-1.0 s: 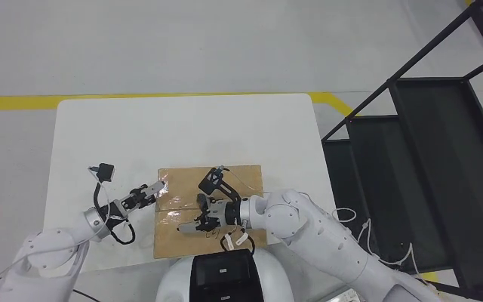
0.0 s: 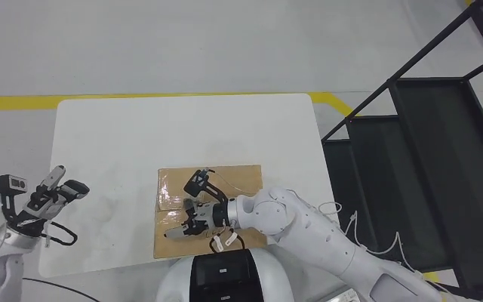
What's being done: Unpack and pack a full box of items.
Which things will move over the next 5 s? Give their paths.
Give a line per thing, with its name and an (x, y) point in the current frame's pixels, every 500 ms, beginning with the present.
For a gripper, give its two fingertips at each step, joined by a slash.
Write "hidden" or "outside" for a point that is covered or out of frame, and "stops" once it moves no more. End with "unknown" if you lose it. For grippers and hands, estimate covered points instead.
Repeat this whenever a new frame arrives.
robot's left gripper: (85, 180)/(60, 168) (83, 184)/(55, 172) (75, 186)/(45, 175) (85, 185)/(50, 177) (122, 190)/(99, 188) (110, 190)/(82, 185) (122, 193)/(96, 191) (173, 219)/(173, 222) (195, 200)/(205, 199) (177, 197)/(187, 193) (158, 204)/(165, 198)
robot's right gripper: (165, 238)/(186, 206) (154, 241)/(176, 208) (143, 240)/(167, 207) (160, 230)/(180, 204) (198, 219)/(212, 199) (174, 220)/(193, 203) (182, 215)/(196, 199) (252, 192)/(252, 185) (282, 189)/(276, 183) (286, 193)/(279, 185) (281, 193)/(276, 185)

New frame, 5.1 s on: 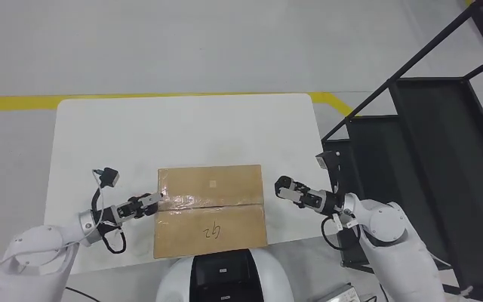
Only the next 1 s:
robot's left gripper: (156, 202)/(161, 195) (155, 196)/(157, 187) (118, 174)/(88, 162)
robot's right gripper: (280, 193)/(276, 185) (280, 190)/(274, 181) (293, 166)/(284, 160)

